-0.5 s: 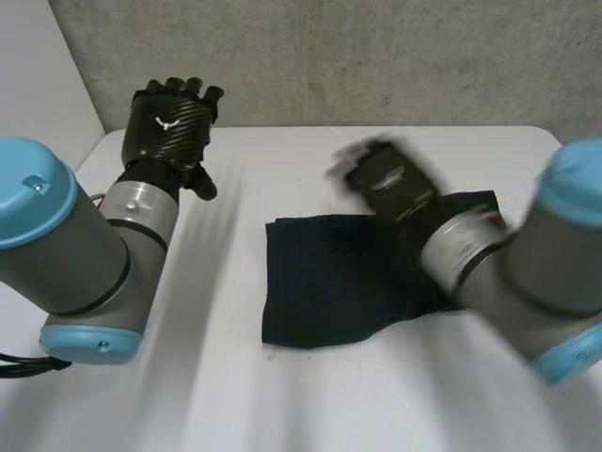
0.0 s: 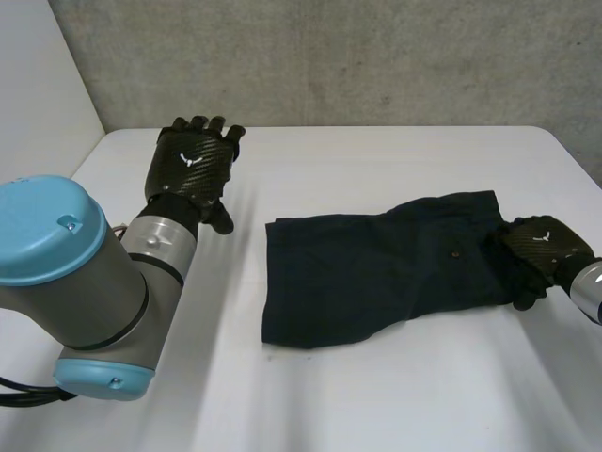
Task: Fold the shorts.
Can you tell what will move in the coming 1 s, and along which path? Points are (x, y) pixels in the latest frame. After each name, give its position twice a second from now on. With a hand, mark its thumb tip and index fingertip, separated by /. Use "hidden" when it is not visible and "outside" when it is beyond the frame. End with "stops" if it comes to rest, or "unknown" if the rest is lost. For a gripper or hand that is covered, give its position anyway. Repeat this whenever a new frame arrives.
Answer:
dark shorts: (379, 268) (389, 267) (357, 262)
right robot hand: (519, 305)/(489, 252) (520, 273)/(508, 254) (337, 217)/(350, 191)

